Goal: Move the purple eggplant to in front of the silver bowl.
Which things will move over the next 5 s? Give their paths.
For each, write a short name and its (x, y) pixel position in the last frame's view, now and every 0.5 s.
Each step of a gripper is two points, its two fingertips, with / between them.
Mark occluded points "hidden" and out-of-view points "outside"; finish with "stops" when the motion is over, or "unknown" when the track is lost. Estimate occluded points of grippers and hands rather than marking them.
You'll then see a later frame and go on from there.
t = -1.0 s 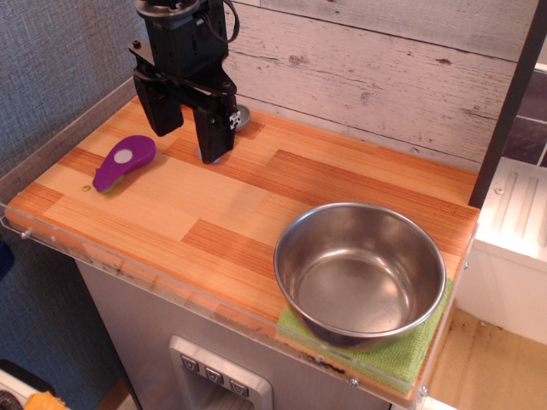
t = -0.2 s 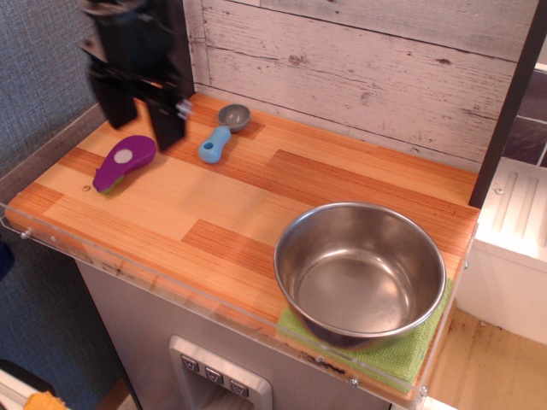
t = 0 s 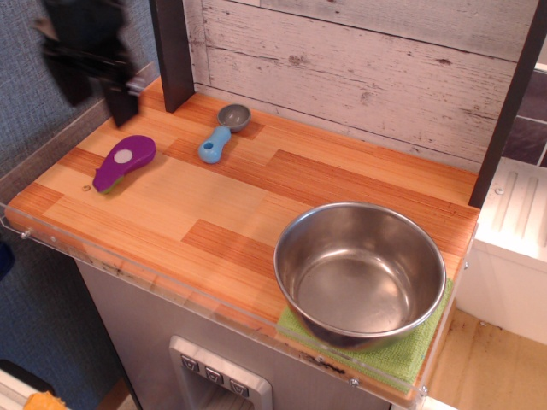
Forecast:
purple toy eggplant: (125, 161) (125, 161) (125, 161) (121, 154) (117, 132) (218, 76) (370, 141) (406, 179) (405, 188) (401, 193) (401, 193)
black robot gripper: (81, 102)/(124, 125) (61, 133)/(104, 156) (67, 159)/(110, 181) (76, 172)/(116, 190) (80, 151)/(108, 164) (178, 104)/(208, 117) (322, 161)/(357, 178) (361, 199)/(399, 215) (367, 206)/(405, 220) (347, 197)/(409, 218) (311, 117)/(371, 126)

